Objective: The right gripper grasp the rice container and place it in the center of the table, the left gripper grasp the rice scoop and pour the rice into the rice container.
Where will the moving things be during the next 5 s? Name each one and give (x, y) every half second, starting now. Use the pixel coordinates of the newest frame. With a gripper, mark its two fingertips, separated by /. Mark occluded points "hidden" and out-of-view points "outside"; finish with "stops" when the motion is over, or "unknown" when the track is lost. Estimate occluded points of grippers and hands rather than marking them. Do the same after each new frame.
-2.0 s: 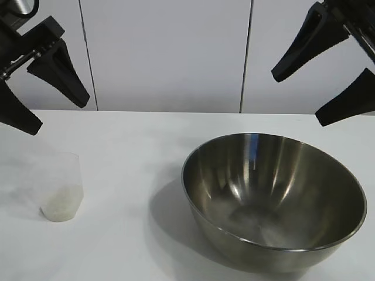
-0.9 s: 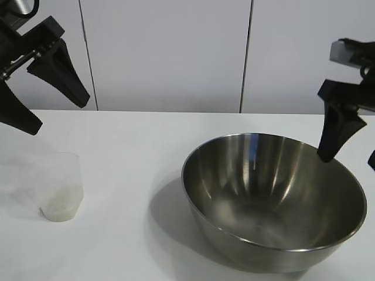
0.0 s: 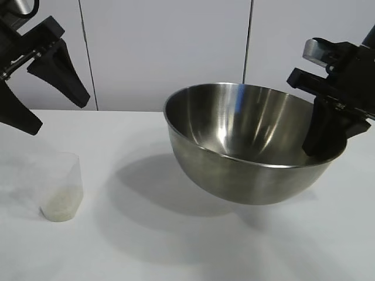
stainless steel bowl: (254, 143) (179, 157) (161, 181) (160, 184) stops
left gripper: (84, 104)/(37, 131) (84, 104)/(37, 131) (84, 104)/(37, 131) (84, 104)/(37, 131) (84, 104)/(37, 131) (84, 104)/(37, 131) (84, 104)/(37, 131) (84, 104)/(37, 131) (84, 104)/(37, 131) (85, 96)/(38, 121) (86, 87)/(39, 110)
right gripper: (308, 152)/(323, 156) (243, 165)/(256, 166) (224, 163)/(243, 166) (218, 122)/(251, 132) (322, 57)/(359, 54) outside outside outside outside outside outside

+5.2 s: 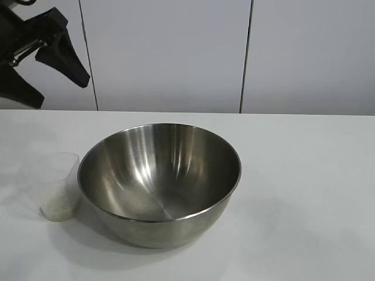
clear plastic rice scoop: (55, 186) (55, 186) (55, 186) (55, 186) (55, 186) (55, 186) (55, 186) (51, 186) (42, 181) (36, 139) (81, 90)
left gripper: (86, 83)/(40, 104) outside outside outside (15, 211)/(11, 221) (22, 199)/(18, 208) (30, 189)/(28, 198) (32, 182)/(25, 193) (26, 171)/(20, 187) (21, 125)/(15, 150) (69, 64)/(58, 79)

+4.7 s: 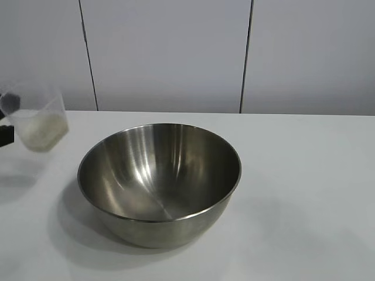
clear plastic rice scoop: (35, 116) (107, 75) (136, 82) (135, 95) (137, 76) (128, 44) (48, 20) (8, 65) (12, 120) (21, 166) (25, 183)
left gripper: (19, 101)/(13, 130) (98, 43)/(84, 50) (126, 50)/(117, 59) (150, 56)/(141, 67) (138, 41)/(129, 51) (114, 18)/(107, 26) (34, 9)/(33, 22) outside outside (8, 166)/(4, 185) (11, 172)/(5, 193)

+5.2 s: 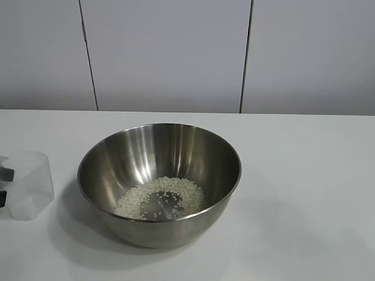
left gripper: (13, 174)/(5, 196) (1, 186)/(7, 199) outside outside outside outside outside outside outside outside outside

